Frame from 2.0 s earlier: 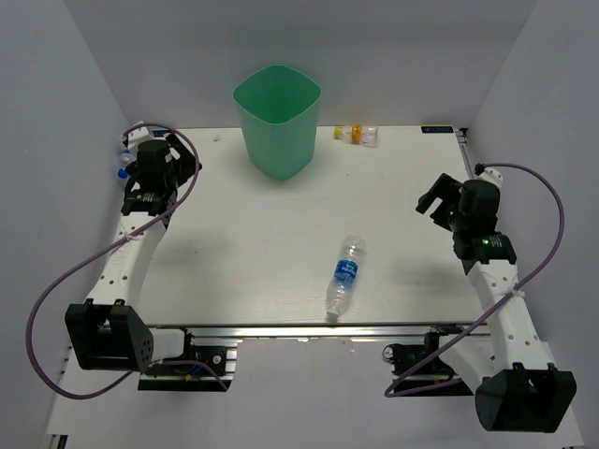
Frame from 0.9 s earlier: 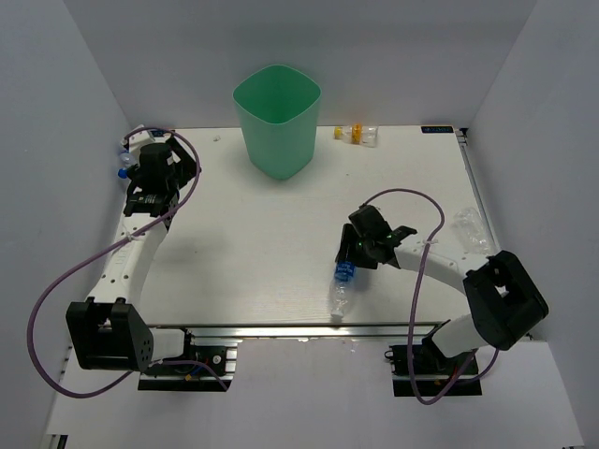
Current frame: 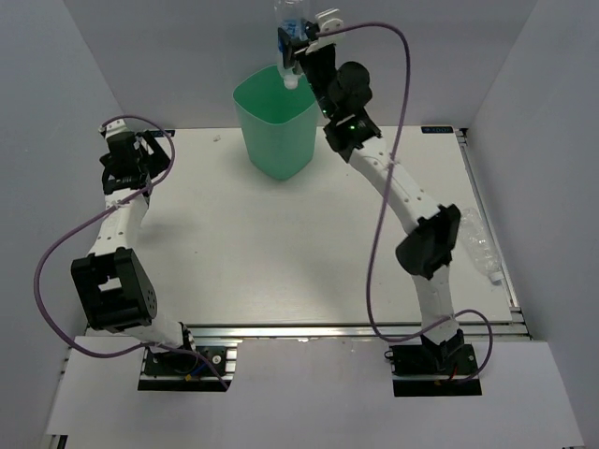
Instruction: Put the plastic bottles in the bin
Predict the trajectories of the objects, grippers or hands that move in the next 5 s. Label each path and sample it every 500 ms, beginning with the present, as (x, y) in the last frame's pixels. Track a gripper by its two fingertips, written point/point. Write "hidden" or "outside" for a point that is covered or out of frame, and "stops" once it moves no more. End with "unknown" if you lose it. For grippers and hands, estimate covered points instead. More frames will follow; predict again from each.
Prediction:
blue-label bottle with white cap: (291, 39) (285, 111) (272, 115) stops
blue-label bottle with blue cap: hidden hidden (134, 152) hidden hidden hidden hidden hidden (241, 71) (257, 78) (275, 108)
robot's left gripper: (136, 173)/(162, 157) (127, 153)/(156, 142) (109, 150)/(137, 146) (116, 151)/(143, 150) (118, 151)/(145, 149) (118, 152)/(143, 151) (132, 155)/(142, 155) (148, 122)/(162, 121) (204, 68)/(219, 67) (252, 76)/(265, 76) (255, 79)/(282, 79)
robot's right gripper: (281, 29)/(300, 22) (272, 69)/(299, 55) (337, 90)/(371, 81) (365, 155)/(396, 155) (374, 151)/(406, 153) (367, 157)/(398, 158) (376, 146)/(407, 149) (387, 160)/(419, 161) (430, 202)/(461, 200) (454, 225)/(484, 226) (459, 234)/(488, 237)

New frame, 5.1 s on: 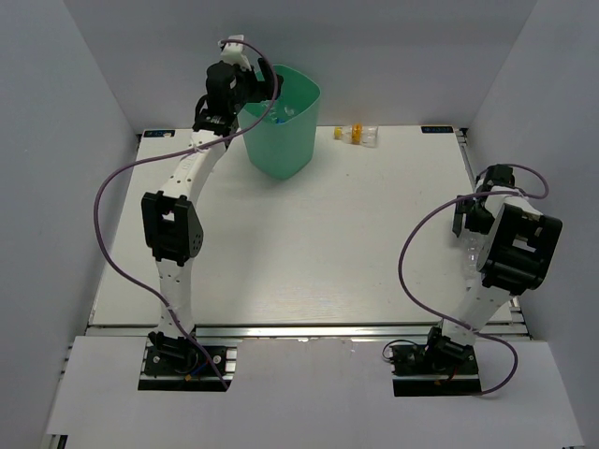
clear unlabelled bottle: (473, 247) (454, 240) (386, 156) (303, 80) (281, 103) (276, 107) stops
robot's left gripper: (256, 79)/(282, 78) (224, 80)/(255, 76) (175, 156)/(203, 141) (168, 169)/(193, 152) (168, 164)/(193, 148) (170, 164)/(195, 149) (173, 164)/(197, 150) (172, 158)/(197, 144) (173, 160)/(198, 148) (167, 167)/(191, 154) (158, 162)/(184, 147)
robot's right gripper: (459, 235)/(487, 239) (441, 212)/(459, 217) (342, 89)/(359, 81) (286, 47)/(303, 41) (286, 45)/(314, 36) (362, 79)/(388, 62) (354, 134)/(372, 118) (354, 137)/(371, 121) (357, 134)/(371, 119) (359, 133)/(370, 120) (363, 138)/(373, 126)

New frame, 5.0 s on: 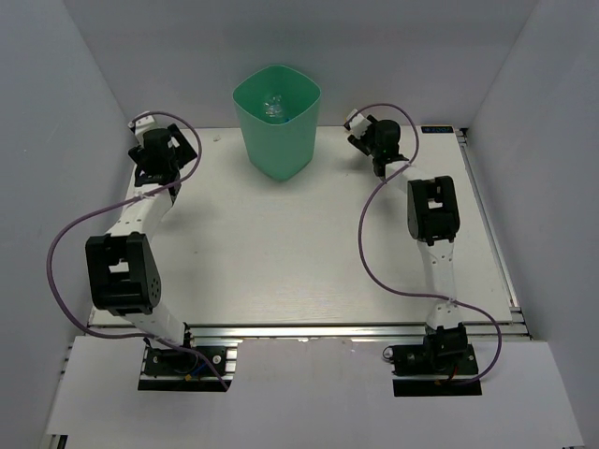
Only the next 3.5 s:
small orange-label bottle with yellow cap: hidden (388, 152) (395, 149) (400, 147) (351, 99) (302, 61) (292, 114) (293, 114)
robot's left gripper: (158, 163)/(184, 148) (154, 163)/(181, 147) (165, 169)/(190, 154) (171, 171)/(196, 157) (169, 172)/(194, 158) (167, 167)/(193, 153) (171, 168)/(197, 154) (163, 171)/(190, 156)
robot's right gripper: (362, 137)/(373, 126) (362, 81)/(371, 76) (381, 121)/(406, 122) (389, 142)/(411, 149) (376, 129)/(392, 130) (286, 63)/(306, 57) (274, 78)/(302, 69) (325, 99)/(357, 92)

